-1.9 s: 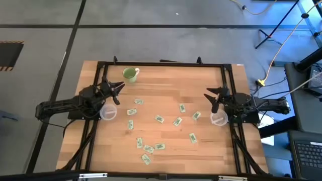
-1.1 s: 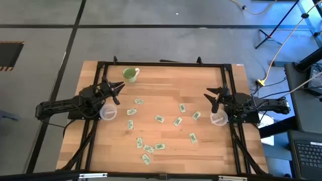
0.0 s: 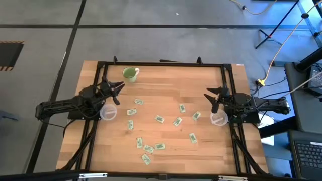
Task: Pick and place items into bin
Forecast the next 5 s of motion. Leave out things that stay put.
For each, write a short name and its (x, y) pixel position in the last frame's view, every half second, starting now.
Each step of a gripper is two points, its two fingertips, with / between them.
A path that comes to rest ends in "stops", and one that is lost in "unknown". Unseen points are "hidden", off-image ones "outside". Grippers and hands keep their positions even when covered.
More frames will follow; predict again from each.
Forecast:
robot's right gripper: (204, 94)/(207, 89) (204, 94)/(207, 89) (205, 92)/(207, 87) (202, 92)/(205, 86) (195, 98)/(198, 94) (193, 112)/(196, 108) (197, 116)/(199, 113) (197, 115)/(199, 114) (197, 113)/(198, 113) (204, 111)/(204, 111) (218, 117)/(218, 117)

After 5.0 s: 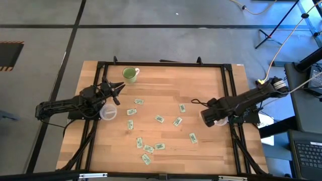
robot's right gripper: (218, 117)/(218, 117) (217, 120)/(217, 120) (219, 119)/(222, 117) (191, 113)/(192, 110) (183, 110)/(184, 107) (183, 112)/(184, 110) (184, 111)/(184, 111) (191, 109)/(191, 109) (216, 114)/(216, 114) (218, 118)/(218, 118) (217, 119)/(218, 118)

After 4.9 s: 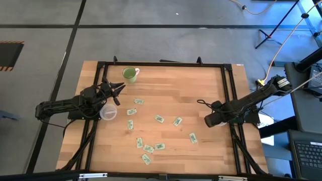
robot's left gripper: (124, 84)/(125, 85) (124, 84)/(125, 85) (127, 97)/(127, 101) (133, 97)/(133, 101) (139, 99)/(140, 101) (138, 100)/(138, 102) (138, 103)/(138, 103) (133, 104)/(133, 104) (118, 110)/(118, 110) (111, 111)/(111, 112) (111, 110)/(112, 111)
robot's right gripper: (217, 119)/(218, 119) (208, 117)/(212, 115) (190, 120)/(192, 116) (186, 122)/(187, 117) (185, 121)/(187, 116) (185, 121)/(187, 116) (185, 121)/(187, 116) (185, 121)/(187, 116) (184, 116)/(186, 111) stops

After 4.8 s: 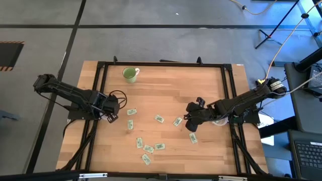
robot's left gripper: (111, 111)/(112, 111) (111, 110)/(112, 112) (110, 110)/(112, 113) (128, 111)/(129, 113) (130, 109)/(130, 112) (128, 111)/(129, 113) (128, 113)/(128, 113) (119, 111)/(119, 111) (111, 112)/(111, 112) stops

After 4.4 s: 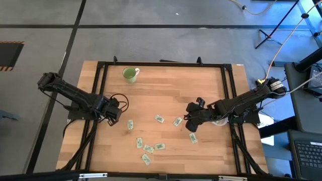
robot's left gripper: (110, 113)/(110, 113) (110, 113)/(110, 113) (110, 113)/(111, 114) (111, 110)/(113, 114) (127, 115)/(127, 118) (130, 120)/(130, 123) (129, 122)/(129, 124) (127, 122)/(127, 122) (114, 111)/(114, 112) (108, 112)/(108, 112) (109, 111)/(109, 111)
robot's right gripper: (184, 116)/(186, 111) (184, 116)/(186, 111) (184, 116)/(186, 111) (184, 116)/(186, 111) (184, 114)/(186, 110) (184, 114)/(186, 109) (184, 114)/(186, 109) (184, 114)/(186, 109) (184, 114)/(186, 109) (184, 115)/(186, 110) (186, 123)/(187, 118)

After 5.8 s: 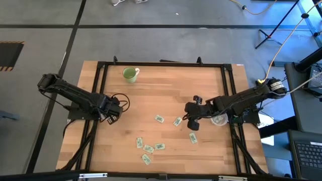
robot's left gripper: (109, 110)/(110, 112) (109, 110)/(110, 112) (127, 104)/(128, 106) (142, 118)/(142, 120) (144, 120)/(143, 123) stops
robot's right gripper: (185, 116)/(186, 111) (184, 113)/(185, 107) (188, 128)/(188, 123) (193, 141)/(193, 136) (193, 140)/(193, 138) (192, 139)/(193, 138) (194, 136)/(194, 136) (209, 124)/(209, 124) (219, 118)/(219, 118) (218, 120)/(219, 119) (213, 122)/(215, 120)

